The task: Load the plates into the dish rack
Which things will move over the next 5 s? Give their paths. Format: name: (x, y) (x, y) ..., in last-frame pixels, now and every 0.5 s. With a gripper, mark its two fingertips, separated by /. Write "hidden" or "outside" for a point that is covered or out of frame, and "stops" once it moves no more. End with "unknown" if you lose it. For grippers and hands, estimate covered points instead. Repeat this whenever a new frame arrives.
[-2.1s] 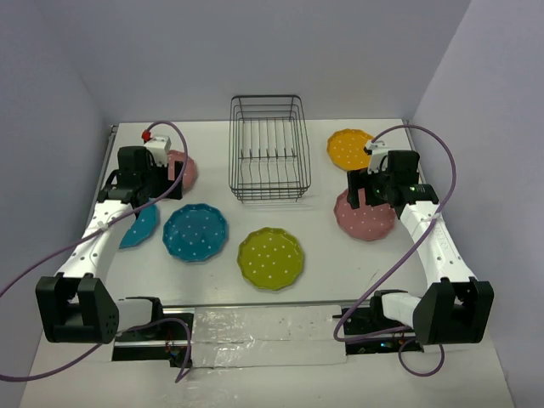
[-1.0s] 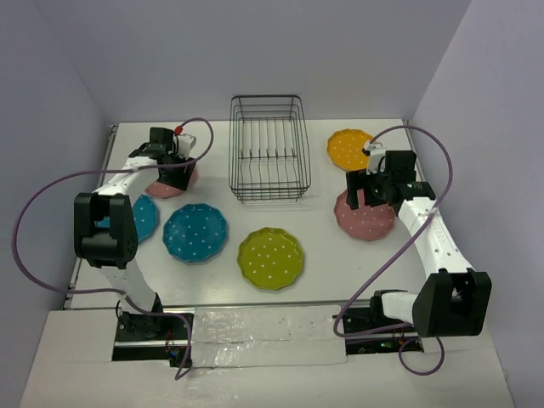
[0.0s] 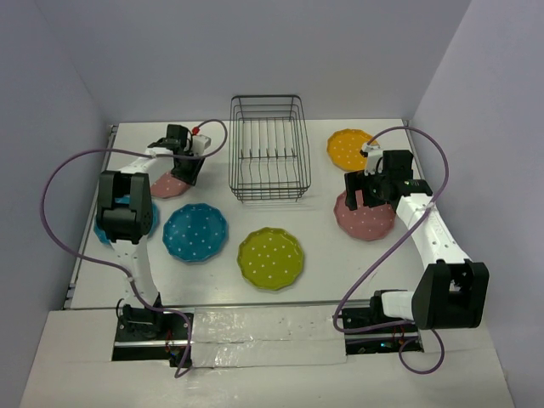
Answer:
pink dotted plate: (169, 174) (170, 173) (172, 174) (176, 167) (186, 159) (193, 136) (210, 117) (227, 126) (231, 135) (233, 144) (235, 154)
robot's left gripper: (188, 182)/(195, 185) (192, 181)/(194, 182) (193, 183)/(195, 183) (190, 163)/(191, 163) (188, 148)/(189, 148) (184, 124)/(184, 124) (195, 107)/(195, 106) (216, 116)/(216, 116) (218, 120)/(217, 120) (219, 127)/(219, 126) (223, 138)/(223, 138)

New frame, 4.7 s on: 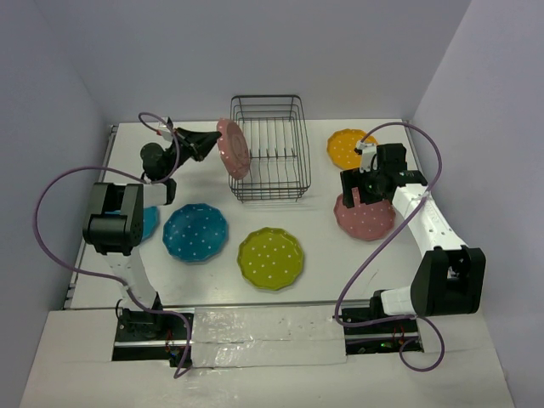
blue dotted plate: (196, 232) (196, 232) (196, 232) (196, 232) (196, 232) (196, 232) (196, 230) (200, 233) (210, 235) (225, 232) (250, 202)
robot's left gripper: (220, 133)/(220, 132) (225, 143)/(224, 142) (224, 143)/(224, 137) (194, 126)/(206, 120) (184, 206)/(197, 225) (195, 251)/(199, 270) (199, 256)/(200, 261) (200, 257)/(200, 257) (211, 256)/(211, 256) (228, 246)/(228, 246) (251, 206)/(251, 206)

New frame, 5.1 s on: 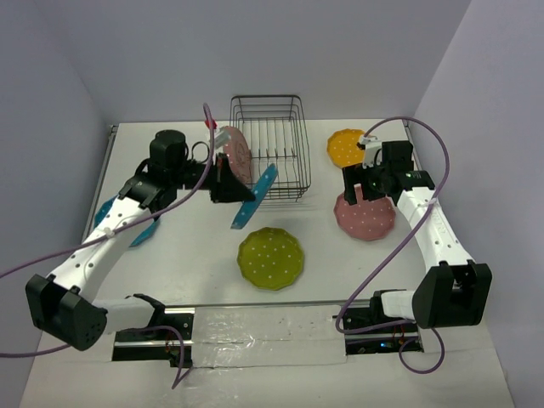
blue dotted plate: (254, 196) (269, 150) (253, 136) (249, 140) (246, 144) (246, 153) (244, 154) stops
robot's left gripper: (255, 196)/(255, 196) (266, 137)/(266, 137) (248, 117)/(248, 117) (243, 122)/(243, 122) (238, 125)/(238, 125) (240, 135)/(240, 135) (240, 136)/(243, 129) (209, 104)/(224, 99) (212, 178)/(223, 191) (238, 249)/(227, 268) (254, 277)/(242, 285)

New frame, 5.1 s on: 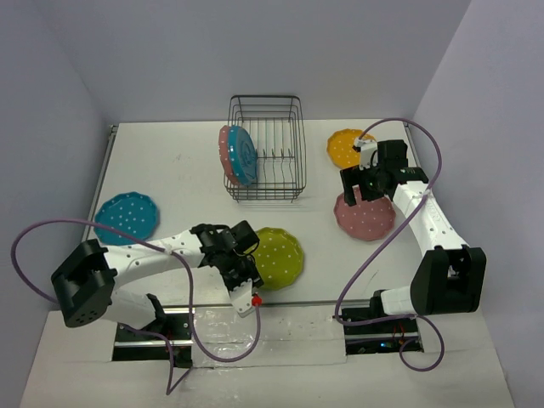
green dotted plate: (270, 258) (270, 258) (280, 259) (285, 254) (278, 217) (268, 146) (262, 142) (255, 141) (253, 145) (252, 149) (251, 156)
robot's left gripper: (257, 281)/(244, 289) (255, 284)/(248, 290) (260, 286)/(260, 286) (277, 289)/(277, 289) (281, 217)/(281, 217) (263, 129)/(263, 129) (257, 123)/(257, 123) (249, 122)/(249, 122) (247, 125)/(247, 125) (246, 131)/(246, 131) (245, 136)/(249, 125)

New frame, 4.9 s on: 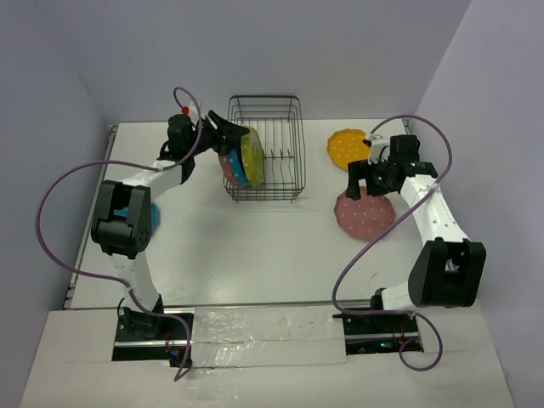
blue dotted plate: (127, 219) (127, 219) (127, 219) (127, 219) (127, 219) (127, 219) (137, 215) (164, 201) (198, 165) (246, 143) (259, 137)
robot's left gripper: (245, 138)/(248, 129) (238, 131)/(252, 119) (218, 123)/(242, 118) (160, 168)/(184, 183) (151, 230)/(165, 242) (146, 227)/(158, 234) (151, 228)/(151, 228) (173, 210)/(173, 210) (187, 166)/(187, 166) (239, 143)/(239, 143) (254, 125)/(254, 125)

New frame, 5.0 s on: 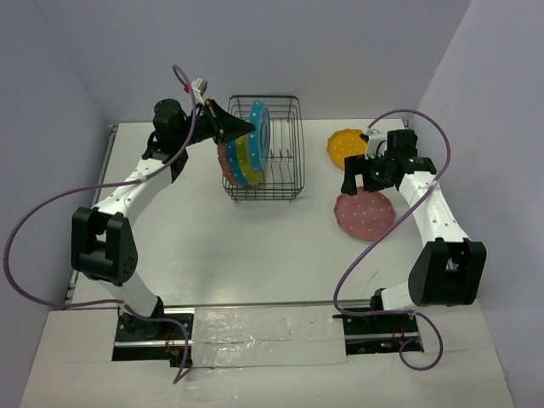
blue dotted plate: (259, 137) (262, 140) (261, 149) (258, 157) stops
pink dotted plate: (365, 213) (365, 213) (365, 213) (365, 213) (365, 213) (365, 213) (365, 213) (365, 213) (363, 213) (369, 203) (356, 200)
robot's left gripper: (254, 126)/(254, 126) (257, 126)/(257, 126) (257, 136)/(257, 136) (252, 140)/(255, 135) (239, 125)/(256, 113) (234, 102)/(261, 104) (193, 135)/(221, 145) (209, 149)/(231, 164) (212, 155)/(233, 169) (226, 161)/(244, 177) (267, 173)/(276, 190)
robot's right gripper: (342, 190)/(366, 185) (342, 190)/(367, 185) (343, 191)/(368, 185) (343, 191)/(368, 185) (343, 191)/(368, 185) (349, 190)/(375, 185) (372, 197)/(398, 195) (379, 209)/(398, 208) (387, 208)/(388, 208) (393, 198)/(393, 198) (379, 180)/(379, 180)

